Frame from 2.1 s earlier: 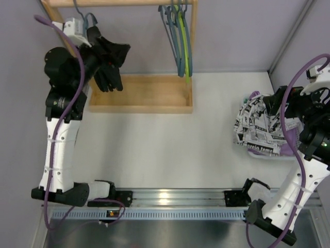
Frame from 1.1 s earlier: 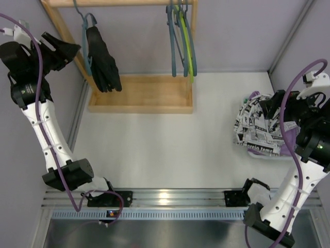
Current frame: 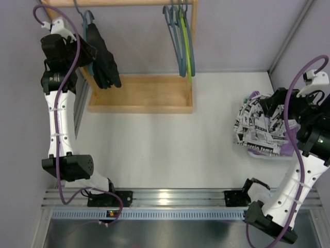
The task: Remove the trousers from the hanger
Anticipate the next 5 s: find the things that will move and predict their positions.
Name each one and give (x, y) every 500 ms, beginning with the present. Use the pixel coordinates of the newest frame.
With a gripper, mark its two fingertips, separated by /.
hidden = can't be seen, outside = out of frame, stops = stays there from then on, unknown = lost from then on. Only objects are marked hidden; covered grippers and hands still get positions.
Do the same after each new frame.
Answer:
black trousers: (103, 58) (113, 60) (111, 55) (110, 53) (114, 64) (119, 79) (122, 86) (124, 90) (125, 93) stops
blue-grey plastic hanger: (88, 36) (92, 34) (92, 30) (92, 29) (95, 43) (99, 58) (102, 66) (104, 71) stops
robot's left gripper: (90, 51)/(94, 50) (92, 46)/(94, 45) (91, 43)/(93, 42) (88, 39)/(90, 39) (92, 55)/(94, 54) (99, 76)/(101, 76) (100, 81)/(102, 80) (101, 84)/(103, 83) stops
robot's right gripper: (261, 101)/(283, 100) (260, 102)/(282, 102) (260, 102)/(282, 102) (260, 103)/(281, 103) (259, 100)/(279, 99) (238, 89)/(256, 84) (165, 102)/(180, 86) (131, 121)/(144, 103) (118, 117)/(132, 100) (120, 111)/(136, 96) (128, 104)/(142, 91)

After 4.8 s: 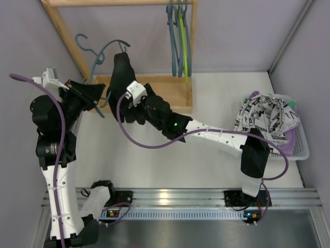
black trousers: (126, 91) (127, 93) (127, 93) (127, 92) (129, 93) (130, 95) (132, 98) (136, 90) (141, 67) (218, 39) (291, 81)
blue-grey plastic hanger: (103, 72) (103, 73) (104, 73) (105, 73) (106, 74) (108, 77) (112, 82) (116, 89) (119, 98) (123, 99) (123, 99)
robot's left gripper: (102, 85)/(103, 84) (102, 85)/(103, 84) (103, 85)/(104, 84) (103, 85)/(105, 84) (105, 87)/(106, 86) (105, 87)/(106, 86) (108, 93)/(110, 92) (112, 103)/(113, 102) (114, 111)/(115, 110) (116, 113)/(118, 113) (117, 113)/(118, 112)
robot's right gripper: (125, 106)/(140, 93) (125, 107)/(139, 92) (117, 109)/(133, 93) (122, 104)/(132, 94) (125, 106)/(135, 95) (130, 97)/(131, 97) (130, 93)/(130, 93) (132, 84)/(132, 84) (142, 53)/(142, 53) (213, 21)/(213, 21) outside

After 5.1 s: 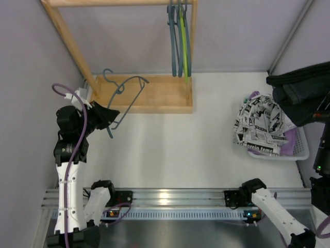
black trousers: (305, 93) (295, 134) (288, 120) (277, 117) (274, 115) (276, 117) (277, 117) (277, 117) (277, 117) (276, 118) (274, 120)
blue-grey plastic hanger: (123, 99) (123, 98) (121, 93) (119, 77) (128, 56) (136, 39) (146, 34) (156, 34) (160, 35) stops
robot's left gripper: (117, 112)/(118, 112) (116, 112)/(118, 112) (114, 109)/(116, 108) (109, 95)/(111, 95) (118, 72)/(120, 73) (126, 51)/(128, 52) (138, 46)/(140, 46) (150, 49)/(153, 50) (147, 52)/(159, 56) (124, 70)/(143, 75) (110, 100)/(127, 100)
robot's right gripper: outside (307, 129)/(307, 129) (281, 108)/(282, 108) (265, 105)/(276, 105) (264, 91)/(285, 92) (274, 78)/(299, 79) (284, 74)/(314, 75) (285, 72)/(314, 74) (281, 75)/(310, 77) (275, 82)/(302, 84) (258, 96)/(280, 94)

